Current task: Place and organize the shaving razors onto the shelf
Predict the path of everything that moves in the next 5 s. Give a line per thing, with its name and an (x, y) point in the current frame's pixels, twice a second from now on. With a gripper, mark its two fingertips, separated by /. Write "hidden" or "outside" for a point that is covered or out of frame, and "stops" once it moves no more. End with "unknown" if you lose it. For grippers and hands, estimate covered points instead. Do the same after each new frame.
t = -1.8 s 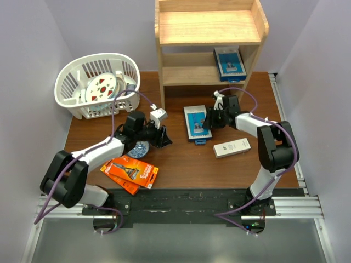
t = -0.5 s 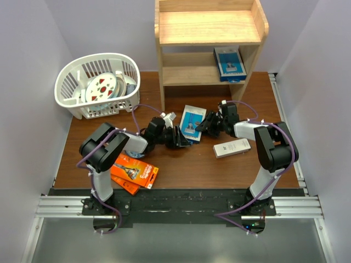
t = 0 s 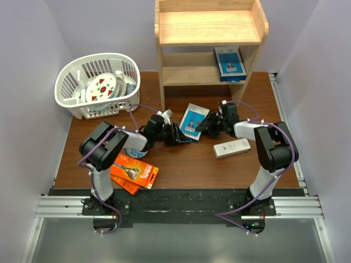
blue razor box: (194, 122) (194, 122) (192, 123) (195, 122) (197, 116) (196, 84) (186, 69) (182, 69) (179, 69) (177, 66) (177, 65)
robot's left gripper: (183, 142)/(188, 140) (180, 140)/(186, 139) (185, 141)/(185, 141) (190, 134)/(190, 134) (193, 127)/(193, 127) (189, 95)/(189, 95) (183, 81)/(183, 81) (181, 83)/(181, 83) (175, 85)/(175, 85) (174, 83)/(174, 83) (174, 83)/(176, 83)
robot's right gripper: (196, 129)/(202, 134) (195, 130)/(201, 134) (195, 130)/(201, 134) (209, 120)/(217, 125) (219, 125)/(228, 128) (220, 128)/(230, 131) (223, 130)/(233, 133) stops

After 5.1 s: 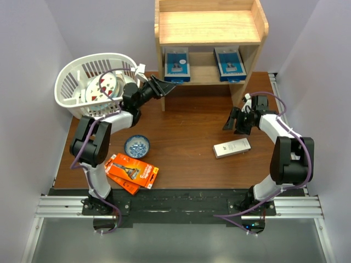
orange razor box: (133, 171) (133, 171) (133, 171) (133, 171) (132, 171) (131, 170) (129, 170) (133, 156) (146, 87) (165, 35) (179, 17)
robot's left gripper: (172, 85)/(175, 84) (155, 110)/(163, 112) (106, 125)/(115, 123) (103, 127)/(112, 124) (102, 130)/(110, 127) (101, 131)/(110, 127) (101, 130)/(109, 127) (100, 125)/(108, 122) (96, 114)/(104, 112) (96, 117)/(105, 114) (98, 117)/(106, 115)
robot's right gripper: (224, 129)/(234, 132) (216, 129)/(228, 125) (171, 141)/(176, 134) (158, 165)/(161, 161) (158, 173)/(160, 171) (154, 172)/(156, 171) (151, 172)/(151, 171) (149, 158)/(149, 158) (159, 89)/(159, 89) (187, 35)/(187, 35) (189, 31)/(189, 31)

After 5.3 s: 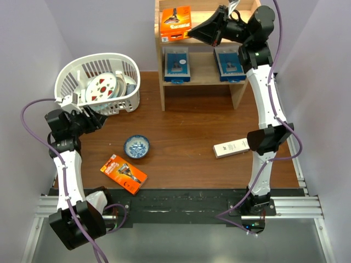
robot's left gripper: (98, 119)/(106, 116) (100, 123)/(107, 120) (100, 123)/(108, 120) (101, 123)/(108, 121) (101, 124)/(109, 122) (102, 125)/(109, 123) (102, 124)/(109, 122) (103, 127)/(110, 124) stops
robot's right gripper: (188, 33)/(188, 33) (185, 41)/(185, 40) (188, 40)/(188, 40) (190, 41)/(190, 41) (189, 42)/(192, 40) (188, 45)/(190, 43) (186, 50)/(190, 48) (180, 57)/(180, 57) (173, 50)/(173, 50) (171, 48)/(171, 48) (172, 44)/(172, 43)

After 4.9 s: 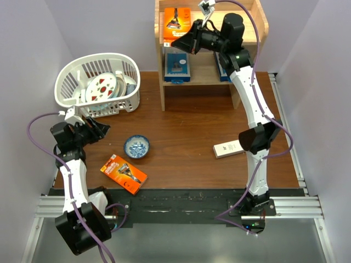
orange razor box: (124, 174) (124, 174) (124, 174) (124, 174) (124, 174) (124, 174) (126, 176) (130, 179) (133, 180) (139, 179) (166, 165)
blue and white patterned bowl: (137, 147) (137, 147) (137, 147) (135, 146) (127, 140) (121, 134) stops
robot's left gripper: (101, 129)/(108, 126) (101, 130)/(109, 127) (93, 120)/(102, 122) (102, 152)/(107, 158) (104, 156)/(109, 161) (105, 160)/(109, 165) (112, 165)/(114, 170) (120, 164)/(122, 170) (113, 147)/(118, 151) (107, 140)/(114, 144) (114, 142)/(119, 148)
robot's right gripper: (172, 43)/(172, 43) (166, 60)/(168, 56) (154, 154)/(159, 146) (142, 176)/(149, 166) (130, 160)/(138, 152) (137, 155)/(144, 147) (139, 169)/(143, 158) (159, 154)/(164, 145) (152, 184)/(154, 171) (151, 181)/(154, 170) (169, 139)/(174, 129)

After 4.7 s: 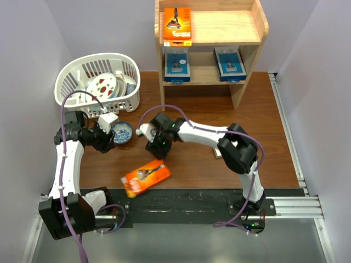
orange razor box: (145, 178) (184, 153) (192, 148) (192, 147) (190, 142) (186, 141) (184, 141) (185, 139) (184, 138) (182, 136) (193, 119)
robot's left gripper: (109, 140)/(115, 146) (127, 144)/(131, 151) (156, 155)/(156, 155) (171, 154)/(171, 154) (180, 137)/(181, 138) (166, 144)/(171, 144) (169, 153)/(174, 152) (174, 153)/(176, 153) (174, 153)/(179, 152) (175, 152)/(175, 152) (181, 135)/(181, 135)
robot's right gripper: (159, 158)/(162, 148) (171, 139)/(177, 128) (199, 141)/(208, 133) (197, 146)/(207, 140) (190, 149)/(200, 146) (187, 147)/(197, 145) (185, 146)/(194, 146) (184, 145)/(194, 145) (183, 144)/(193, 145) (185, 145)/(195, 145) (208, 127)/(219, 124)

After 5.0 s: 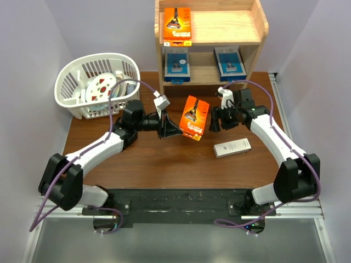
orange razor box: (194, 118) (208, 68) (220, 50) (219, 33) (212, 31) stops
robot's left gripper: (182, 131)/(182, 131) (192, 92)/(192, 92) (209, 72)/(209, 72) (213, 55)/(213, 55) (209, 54)/(209, 54) (207, 54)/(207, 54) (207, 52)/(209, 54) (204, 57)/(209, 63) (189, 89)/(190, 92) (187, 96)/(188, 99) (181, 97)/(182, 99)
robot's right gripper: (210, 129)/(221, 126) (217, 136)/(228, 132) (213, 129)/(223, 126) (211, 124)/(221, 122) (211, 123)/(221, 122) (210, 122)/(220, 122) (210, 121)/(221, 121) (211, 119)/(220, 118) (208, 78)/(209, 78) (209, 60)/(209, 60) (207, 53)/(207, 53)

